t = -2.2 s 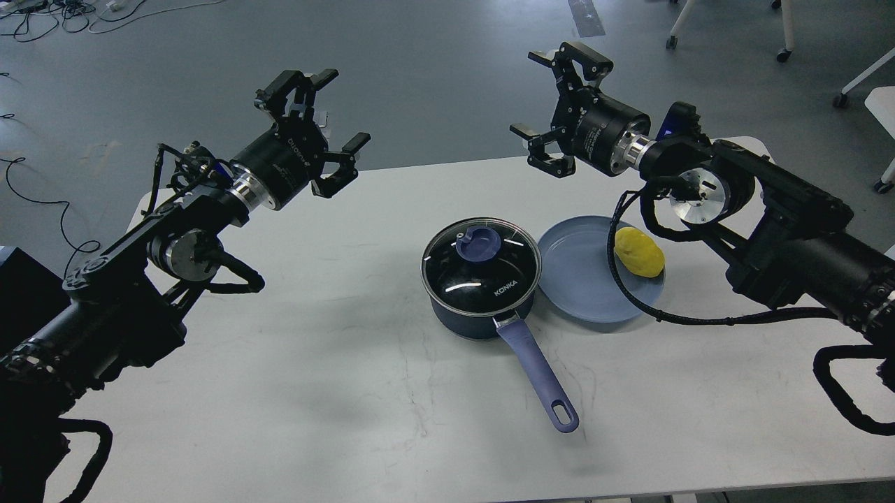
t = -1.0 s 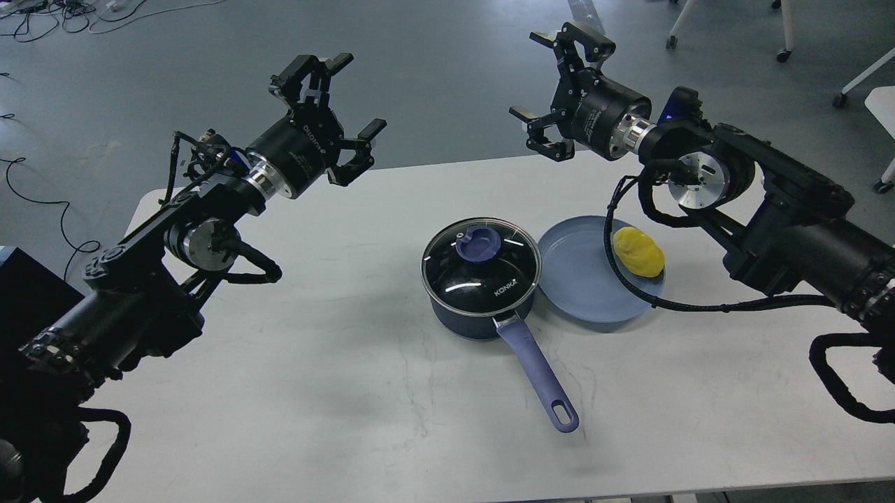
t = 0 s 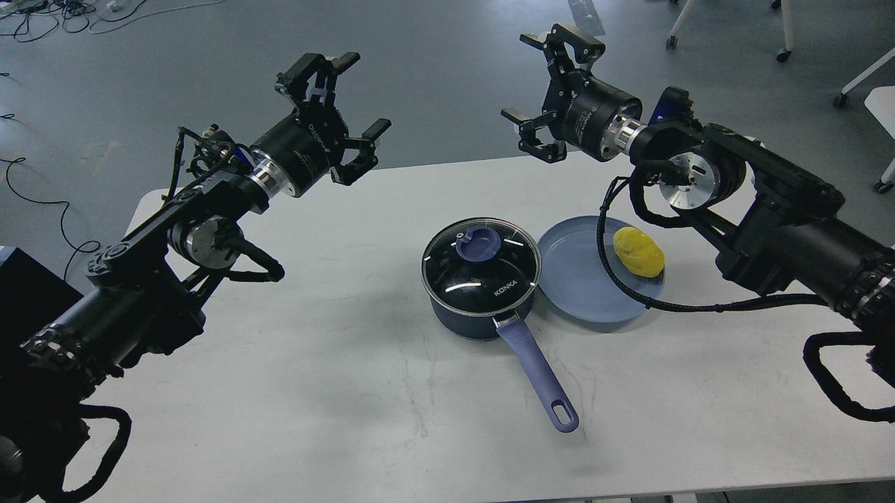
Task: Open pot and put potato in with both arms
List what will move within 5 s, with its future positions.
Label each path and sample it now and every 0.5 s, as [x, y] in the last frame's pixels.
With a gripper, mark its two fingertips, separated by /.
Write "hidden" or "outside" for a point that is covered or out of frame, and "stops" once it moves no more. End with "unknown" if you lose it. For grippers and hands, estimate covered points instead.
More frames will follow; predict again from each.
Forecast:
glass lid with blue knob: [481, 265] [481, 265] [481, 265] [481, 265] [481, 265] [481, 265] [481, 265] [483, 267] [487, 269] [484, 264] [463, 256]
robot's left gripper: [356, 54]/[388, 115] [390, 2]/[380, 52] [520, 138]/[476, 108] [528, 231]/[493, 185] [501, 249]/[467, 202] [509, 266]/[476, 222] [507, 269]/[478, 232] [501, 253]/[489, 238] [500, 259]/[494, 250] [502, 250]/[496, 241] [483, 247]/[477, 238]
robot's right gripper: [519, 37]/[500, 106] [550, 12]/[524, 82] outside/[619, 59] [721, 3]/[684, 70] [723, 6]/[687, 72] outside/[683, 59] stops

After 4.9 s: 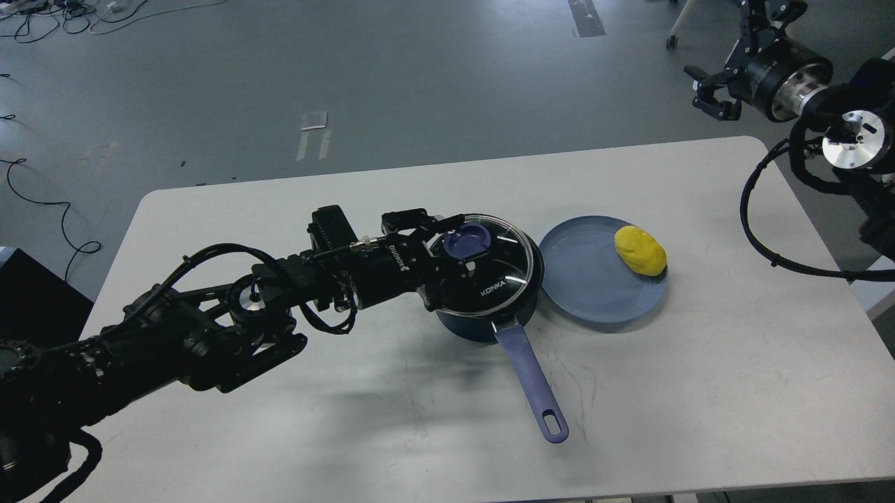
glass lid with blue knob: [474, 264] [406, 236] [343, 247] [317, 281] [308, 296] [319, 303] [326, 310] [334, 316] stops
robot's left gripper: [489, 250]/[483, 241] [418, 206]/[411, 198] [341, 240]/[334, 233] [323, 263]/[316, 257] [319, 275]/[311, 269] [328, 284]/[319, 277] [337, 293]/[324, 282] [347, 312]/[310, 285] [345, 295]/[306, 271] [316, 197]/[273, 186] [272, 44]/[256, 80]
robot's right gripper: outside/[685, 62] outside/[682, 60] outside/[673, 65] outside/[671, 61] outside/[672, 62] outside/[673, 64] outside/[671, 59] outside/[672, 59] outside/[675, 57] outside/[675, 50] outside/[672, 49]

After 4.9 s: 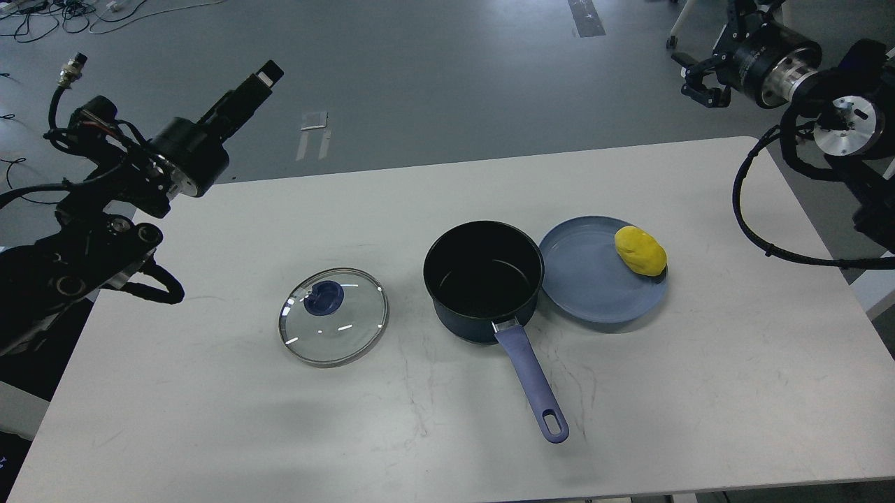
robot's left gripper: [281, 70]/[255, 95] outside/[301, 52] [283, 13]/[330, 78] [274, 28]/[321, 90] [277, 31]/[324, 93] [275, 32]/[322, 94] stops
robot's right gripper: outside/[673, 49] outside/[654, 56] outside/[639, 61] [683, 129]/[727, 146] [682, 198]/[728, 209] [667, 218]/[713, 225] [656, 225]/[702, 231] [623, 235]/[667, 241] [609, 244]/[653, 249] [593, 248]/[635, 253] [592, 249]/[635, 253]

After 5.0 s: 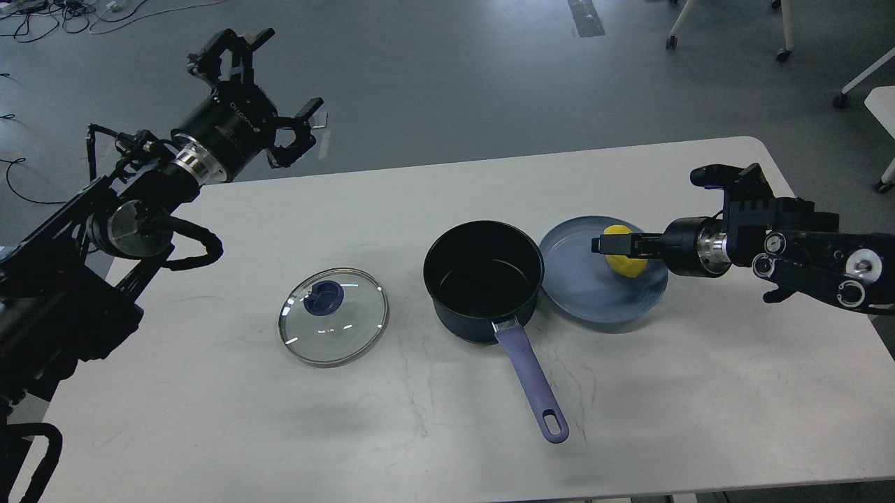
yellow potato: [624, 251] [624, 251] [623, 251] [613, 251] [604, 250] [550, 178] [498, 241] [462, 290] [471, 294] [464, 291] [463, 291]
robot's left gripper: [270, 31]/[317, 93] [269, 31]/[317, 93] [271, 38]/[317, 99] [266, 37]/[314, 98] [267, 38]/[315, 99] [266, 37]/[314, 98] [267, 37]/[314, 98] [266, 36]/[314, 97] [279, 59]/[326, 117] [279, 69]/[326, 125] [290, 75]/[336, 131]
robot's right gripper: [592, 249]/[635, 253] [603, 248]/[638, 252] [600, 245]/[629, 248] [589, 247]/[612, 249] [589, 245]/[599, 246] [537, 174]/[546, 174] [472, 243]/[512, 232] [456, 145]/[495, 162] [582, 9]/[560, 79] [573, 15]/[549, 85] [570, 14]/[546, 84]

